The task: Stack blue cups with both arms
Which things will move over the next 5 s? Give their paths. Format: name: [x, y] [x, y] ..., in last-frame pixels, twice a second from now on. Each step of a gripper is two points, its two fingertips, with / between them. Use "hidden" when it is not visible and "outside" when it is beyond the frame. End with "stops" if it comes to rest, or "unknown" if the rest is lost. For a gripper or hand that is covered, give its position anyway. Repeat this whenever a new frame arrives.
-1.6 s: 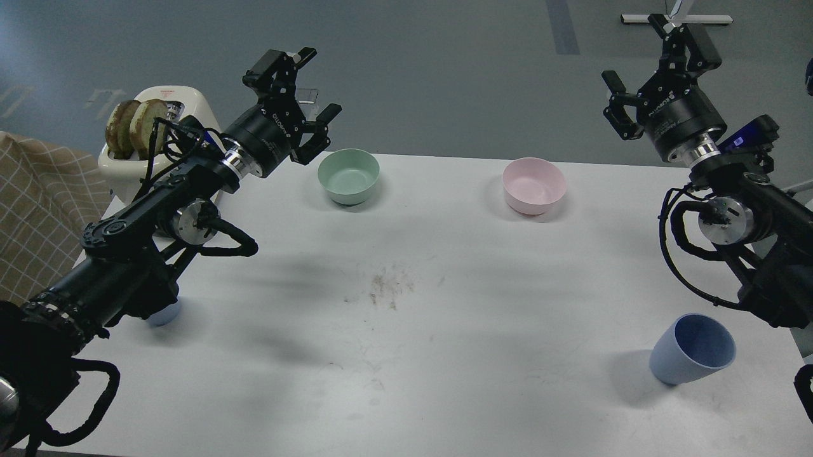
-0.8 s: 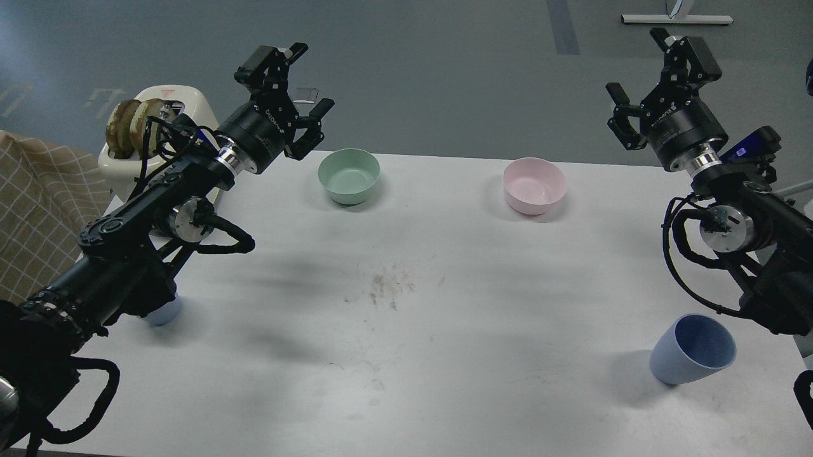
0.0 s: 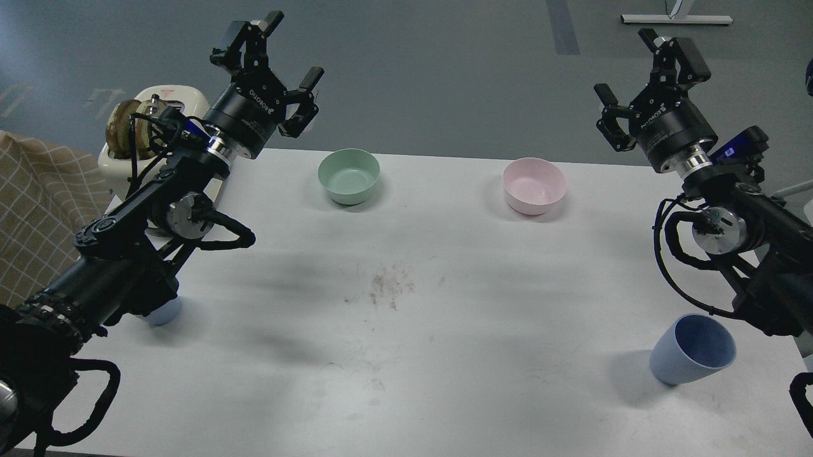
robot's left gripper: [281, 15]/[320, 67] [276, 10]/[316, 62] [278, 10]/[318, 62] [282, 9]/[323, 61] outside/[302, 41] [215, 9]/[225, 58] [182, 154]/[147, 152] [133, 252]/[90, 241] [139, 266]/[96, 257] [135, 277]/[119, 275] [130, 272]/[130, 272]
robot's right gripper: [649, 30]/[604, 81] [641, 33]/[595, 84] [636, 29]/[590, 81] [635, 30]/[589, 82] [642, 30]/[596, 82] [642, 31]/[596, 83] [641, 37]/[595, 88] [641, 41]/[595, 92] [640, 43]/[595, 94] [639, 44]/[594, 94] [634, 50]/[590, 100]

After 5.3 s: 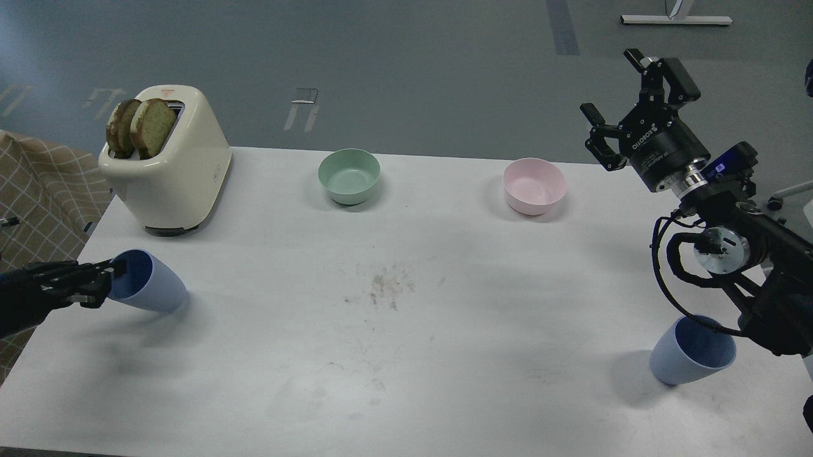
blue cup: [147, 281] [162, 244] [208, 204] [287, 211] [365, 218] [427, 235] [439, 259] [452, 283] [467, 293] [465, 303] [464, 312]
robot's left gripper: [127, 270]/[127, 270] [142, 226]/[142, 226] [185, 178]/[185, 178] [266, 141]/[266, 141] [351, 170]/[351, 170] [436, 212]/[436, 212] [454, 252]/[454, 252] [455, 266]/[455, 266] [480, 274]/[480, 274] [470, 287]/[470, 287] [469, 290]/[469, 290]
robot's right gripper: [633, 51]/[589, 101] [632, 47]/[587, 98] [632, 45]/[588, 95] [636, 41]/[591, 92] [644, 37]/[598, 89] [646, 34]/[599, 86] outside outside outside outside outside

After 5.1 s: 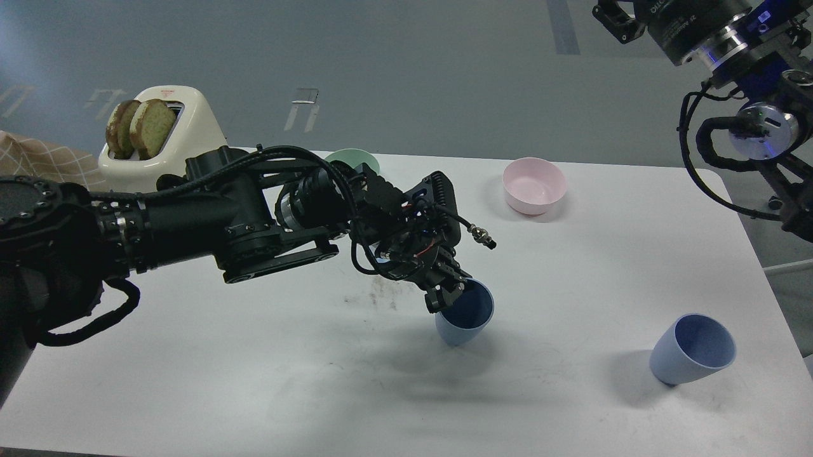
robot's left gripper: [469, 290]/[469, 290] [467, 312]/[459, 264] [459, 201]/[435, 155] [351, 6]/[327, 33] outside/[323, 35] [384, 2]/[378, 51] [401, 20]/[395, 68] [401, 38]/[396, 85] [403, 39]/[399, 86] [400, 48]/[397, 94] [398, 40]/[395, 87]
robot's right gripper: outside outside outside outside/[649, 31] [726, 124]/[745, 153] [798, 263]/outside [800, 318]/outside [750, 322]/[795, 328] [714, 338]/[752, 342] [691, 345]/[716, 347] [704, 352]/[710, 352]

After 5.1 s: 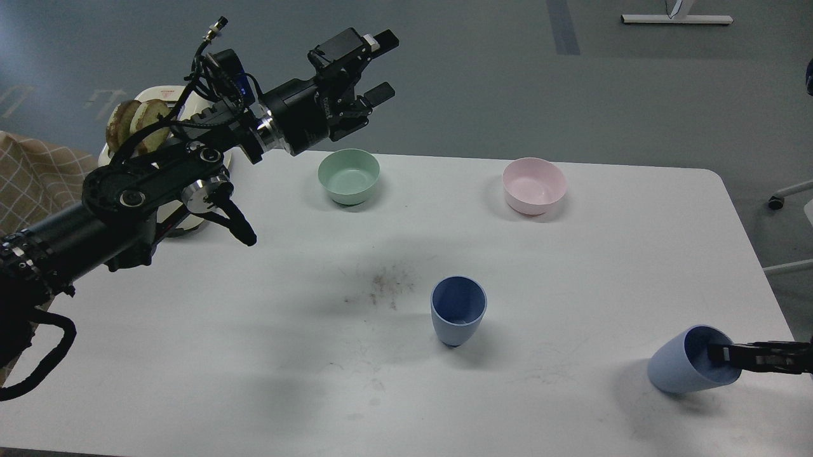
blue cup: [695, 359] [710, 343] [723, 268] [675, 238] [621, 212] [569, 216] [525, 236] [496, 267] [483, 271] [481, 276] [476, 277]
robot's right gripper: [711, 354]/[712, 354] [736, 334]/[736, 334] [746, 263]/[746, 263] [713, 224]/[713, 224] [645, 190]/[645, 190] [581, 198]/[581, 198] [532, 217]/[532, 217] [501, 249]/[501, 249] [486, 252]/[486, 252] [485, 256]/[485, 256] [480, 258]/[480, 258]

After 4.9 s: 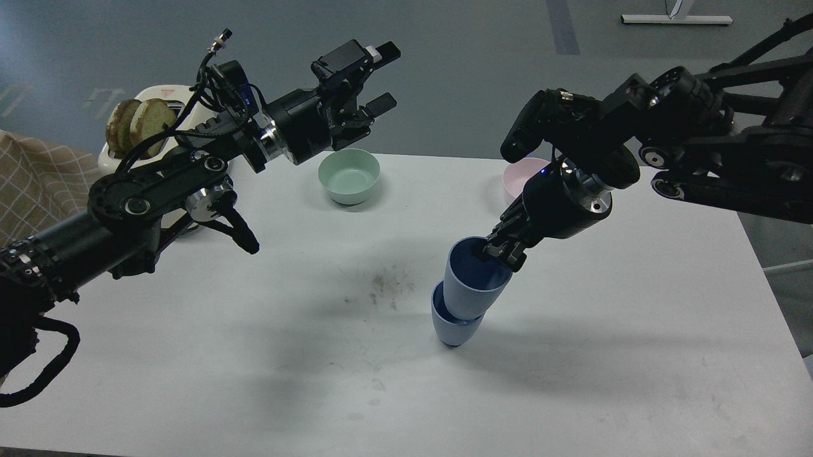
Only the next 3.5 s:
blue cup: [476, 277] [471, 277] [469, 275] [468, 278] [467, 287] [465, 297] [460, 297] [458, 294]
robot's left gripper: [399, 51]/[397, 98] [398, 47]/[396, 94] [391, 45]/[390, 92] [387, 44]/[387, 92] [388, 48]/[388, 95] [386, 46]/[386, 93] [364, 30]/[368, 79] [320, 34]/[334, 84]
robot's right gripper: [480, 258]/[480, 258] [475, 258]/[475, 258] [474, 256]/[474, 256] [478, 256]/[478, 256] [479, 255]/[479, 254] [464, 273]/[491, 234] [498, 92]/[537, 84] outside/[582, 15]

